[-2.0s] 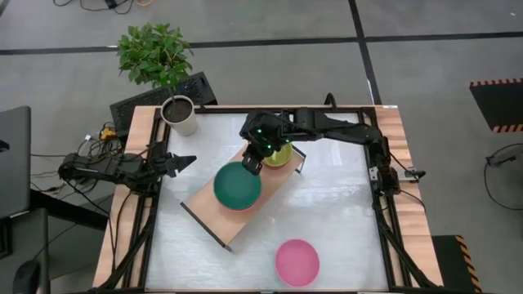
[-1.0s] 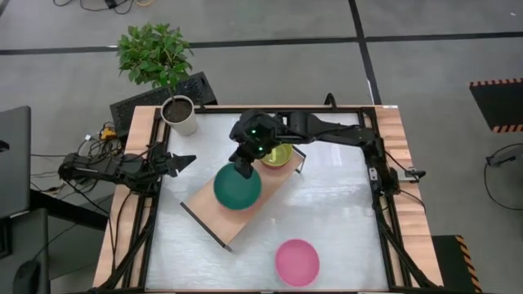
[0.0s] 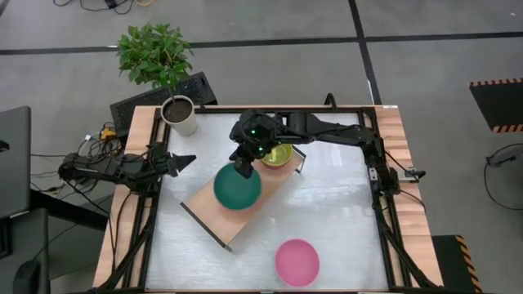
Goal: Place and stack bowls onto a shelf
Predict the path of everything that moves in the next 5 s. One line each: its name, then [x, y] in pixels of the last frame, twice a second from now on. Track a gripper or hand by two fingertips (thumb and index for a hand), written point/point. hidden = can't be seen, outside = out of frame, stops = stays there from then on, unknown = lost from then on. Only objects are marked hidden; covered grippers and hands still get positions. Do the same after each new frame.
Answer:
robot's left gripper: [195, 156]/[196, 156] [195, 156]/[195, 156] [195, 156]/[195, 156] [195, 154]/[195, 155] [167, 141]/[165, 142] [165, 137]/[163, 138] [167, 136]/[165, 137] [174, 137]/[173, 138] [176, 134]/[175, 135] stops
robot's right gripper: [231, 158]/[231, 158] [231, 158]/[231, 158] [229, 165]/[229, 164] [243, 167]/[243, 167] [275, 176]/[275, 176] [260, 178]/[260, 178] [293, 166]/[293, 166] [330, 148]/[330, 147] [283, 171]/[283, 171] [254, 192]/[254, 192] [255, 197]/[255, 197]

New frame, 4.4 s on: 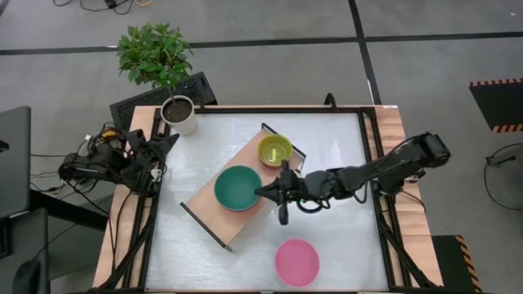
pink bowl: [297, 262] [297, 262] [297, 262] [297, 262] [297, 262] [297, 262] [297, 257] [289, 238] [268, 215] [247, 192] [241, 184]
robot's right gripper: [256, 191]/[256, 191] [254, 196]/[254, 196] [270, 200]/[270, 198] [313, 229]/[317, 220] [305, 242]/[309, 232] [305, 245]/[308, 237] [306, 240]/[306, 239] [297, 215]/[297, 214] [268, 170]/[268, 170] [250, 166]/[251, 166] [249, 161]/[252, 156]

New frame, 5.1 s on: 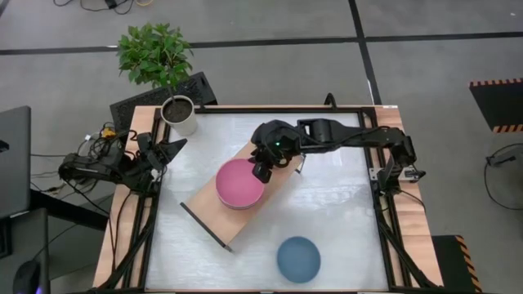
robot's right gripper: [249, 160]/[252, 154] [245, 150]/[245, 150] [240, 154]/[240, 154] [237, 155]/[237, 155] [219, 175]/[219, 175] [210, 193]/[210, 193] [213, 193]/[213, 193] [223, 187]/[223, 186] [303, 215]/[307, 205] [304, 245]/[310, 232] [308, 244]/[312, 234]

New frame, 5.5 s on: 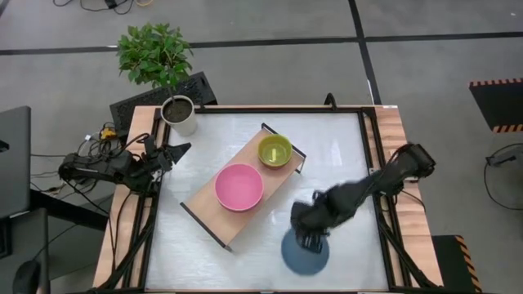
blue bowl: [305, 250] [276, 188] [249, 181] [247, 183] stops
robot's right gripper: [309, 229]/[309, 229] [283, 169]/[283, 168] [253, 159]/[253, 159] [251, 160]/[251, 159] [246, 163]/[247, 155] [244, 173]/[243, 166] [282, 150]/[282, 144] [261, 168]/[260, 162] [256, 171]/[255, 166] [253, 177]/[253, 172] [290, 150]/[288, 145]

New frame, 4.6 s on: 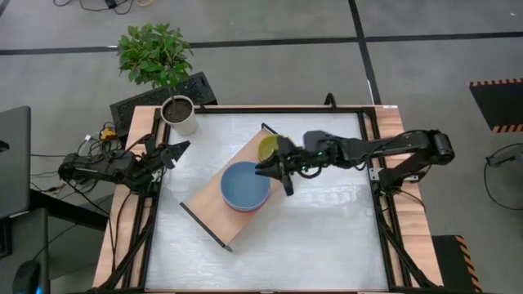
human hand: outside outside outside outside outside outside outside outside [2, 275]/[24, 270] [16, 270]/[34, 264] [17, 271]/[34, 265]
robot's left gripper: [189, 142]/[189, 142] [190, 144]/[190, 144] [192, 146]/[192, 147] [188, 140]/[188, 140] [194, 150]/[195, 151] [203, 160]/[203, 161] [205, 165]/[205, 167] stops
robot's right gripper: [255, 172]/[255, 168] [301, 147]/[299, 142] [361, 126]/[358, 121] [364, 148]/[361, 143] [331, 170]/[330, 166] [328, 172]/[327, 168] stops

